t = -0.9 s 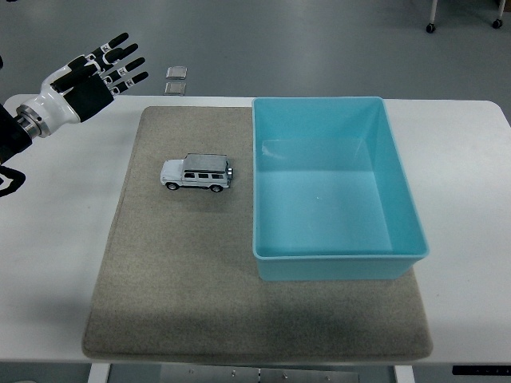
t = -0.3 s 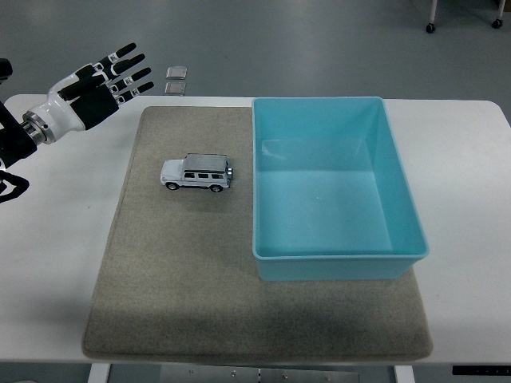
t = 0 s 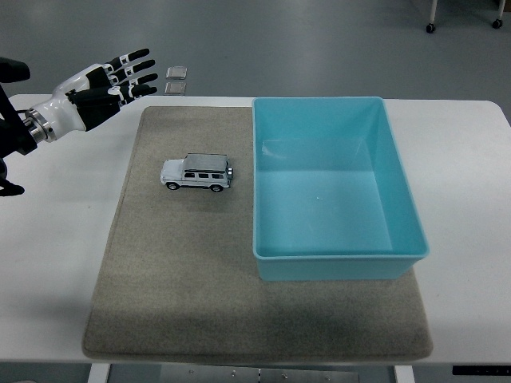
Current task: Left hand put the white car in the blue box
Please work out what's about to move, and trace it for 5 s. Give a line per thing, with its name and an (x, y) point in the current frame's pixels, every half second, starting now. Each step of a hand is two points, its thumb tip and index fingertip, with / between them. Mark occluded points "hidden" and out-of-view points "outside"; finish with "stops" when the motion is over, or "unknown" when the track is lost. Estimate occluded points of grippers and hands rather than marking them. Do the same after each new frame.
white toy car: (197, 173) (197, 173) (197, 173) (197, 173) (197, 173) (197, 173) (198, 172) (196, 169) (191, 154) (202, 108) (274, 122)
black and white robot hand: (150, 88)/(149, 51) (150, 125)/(160, 62) (170, 158)/(187, 93) (189, 178)/(214, 117) (197, 187)/(227, 131) (197, 188)/(227, 142) (199, 184)/(223, 152) (198, 180)/(218, 153) (193, 165)/(212, 137) (202, 122)/(226, 90) (272, 134)/(301, 103)

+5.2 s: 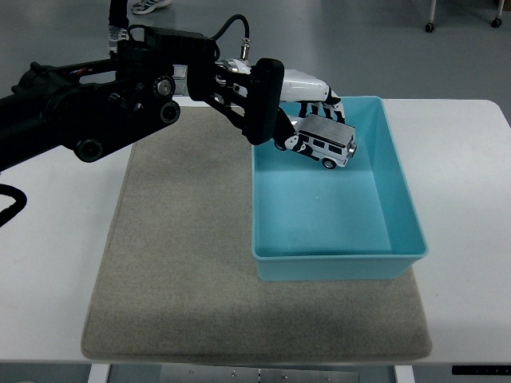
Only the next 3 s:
white toy car: (315, 140) (319, 187) (327, 190) stops
black and white robot hand: (312, 151)/(343, 121) (314, 183)/(360, 135) (305, 147)/(343, 76) (206, 38)/(209, 4) (150, 50)/(154, 30) (137, 49)/(144, 35) (137, 53)/(145, 39)

